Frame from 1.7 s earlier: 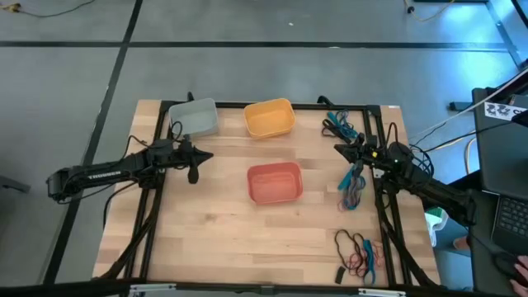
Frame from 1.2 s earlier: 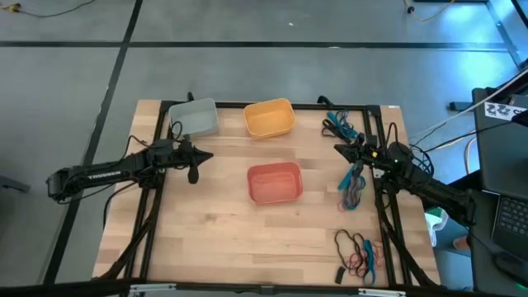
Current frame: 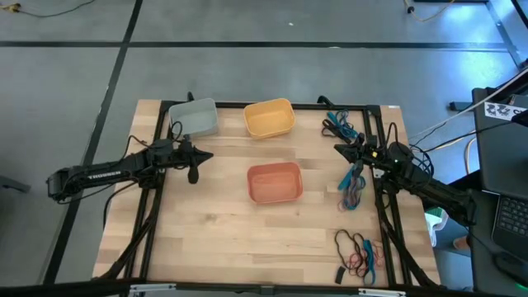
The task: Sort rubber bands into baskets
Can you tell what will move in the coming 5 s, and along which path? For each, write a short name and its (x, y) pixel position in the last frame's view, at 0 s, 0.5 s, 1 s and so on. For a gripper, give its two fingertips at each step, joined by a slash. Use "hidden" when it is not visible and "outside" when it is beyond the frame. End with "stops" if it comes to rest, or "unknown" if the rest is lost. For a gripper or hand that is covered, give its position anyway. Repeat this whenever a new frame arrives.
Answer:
robot's left gripper: (213, 156)/(213, 156) (213, 156)/(213, 156) (214, 148)/(214, 148) (214, 147)/(214, 147) stops
robot's right gripper: (334, 147)/(334, 147) (337, 141)/(337, 141) (335, 139)/(335, 139) (331, 129)/(331, 129) (333, 126)/(333, 126) (334, 127)/(335, 127) (326, 136)/(333, 132) (321, 135)/(327, 132) (319, 135)/(325, 132) (318, 134)/(318, 134) (306, 125)/(307, 125)

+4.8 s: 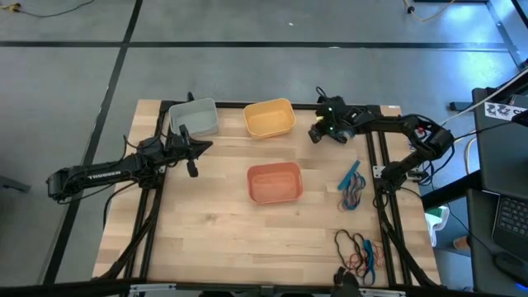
black rubber band: hidden hidden (304, 112) (292, 106) (281, 112) (276, 120) (270, 123) stops
black rubber band: (335, 135) (328, 139) (325, 137) stops
blue rubber band: (337, 126) (328, 125) stops
robot's right gripper: (311, 129)/(311, 128) (304, 119)/(304, 119) (295, 102)/(296, 102) (280, 100)/(280, 99) (272, 108)/(272, 108) (272, 115)/(272, 114) (274, 121)/(278, 116) (289, 121)/(294, 115) (306, 124)/(311, 117) (322, 133)/(328, 127) (328, 139)/(335, 134)

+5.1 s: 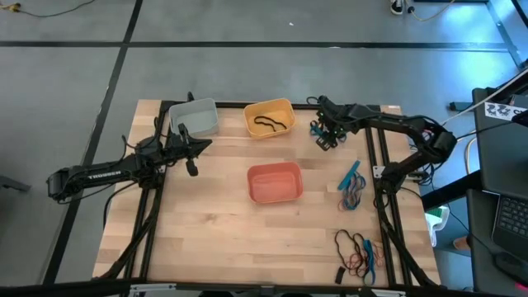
black rubber band: (324, 136) (325, 136) (326, 135) (321, 130) (317, 124) (310, 116) (295, 101) (284, 109) (276, 118) (275, 123) (275, 123)
robot's right gripper: (328, 139)/(334, 134) (327, 142)/(333, 137) (329, 140)/(330, 140) (329, 130)/(329, 130) (324, 117)/(324, 116) (310, 105)/(311, 105) (293, 96)/(293, 96) (283, 105)/(284, 105) (282, 113)/(283, 111) (291, 114)/(296, 109) (315, 113)/(322, 108)

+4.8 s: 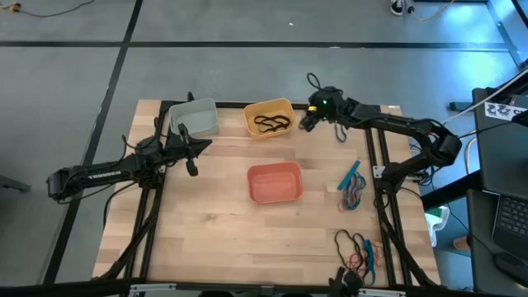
blue rubber band: (340, 126) (340, 126) (340, 126) (340, 126) (340, 126) (339, 126) (335, 127) (329, 130) hidden (294, 152) (285, 171)
robot's right gripper: (307, 111)/(313, 106) (330, 115)/(338, 111) (334, 123)/(341, 119) (335, 125)/(342, 121) (333, 128)/(340, 125) (335, 130)/(336, 129) (332, 126)/(332, 126) (323, 128)/(323, 128) (302, 138)/(302, 137) (286, 153)/(286, 152) (281, 174)/(281, 173)

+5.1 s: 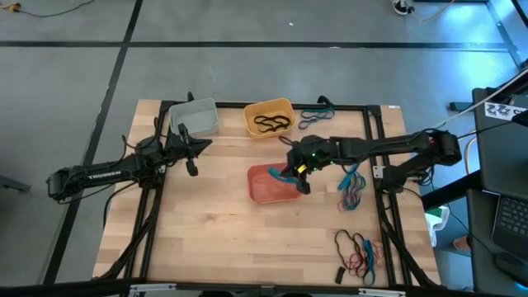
blue rubber band: (283, 175) (279, 177) (279, 186) stops
robot's right gripper: (281, 176)/(281, 175) (279, 181)/(279, 180) (280, 185)/(281, 179) (285, 163)/(286, 156) (303, 133)/(306, 127) (310, 129)/(312, 122) (307, 130)/(309, 123) (307, 130)/(309, 123) (303, 132)/(305, 126) (304, 131)/(304, 128) (305, 128)/(305, 128)

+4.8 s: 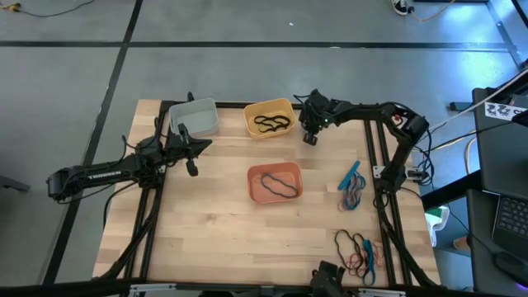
blue rubber band: hidden hidden (305, 134) (300, 141) (291, 156) (284, 175) (279, 181) (275, 182) stops
robot's right gripper: (305, 130)/(306, 129) (302, 125)/(302, 125) (302, 126)/(302, 126) (295, 136)/(295, 136) (285, 158)/(285, 157) (278, 177)/(278, 176) (276, 181)/(276, 179) (278, 181)/(277, 172) (289, 158)/(290, 150) (307, 134)/(310, 127) (310, 126)/(314, 119)

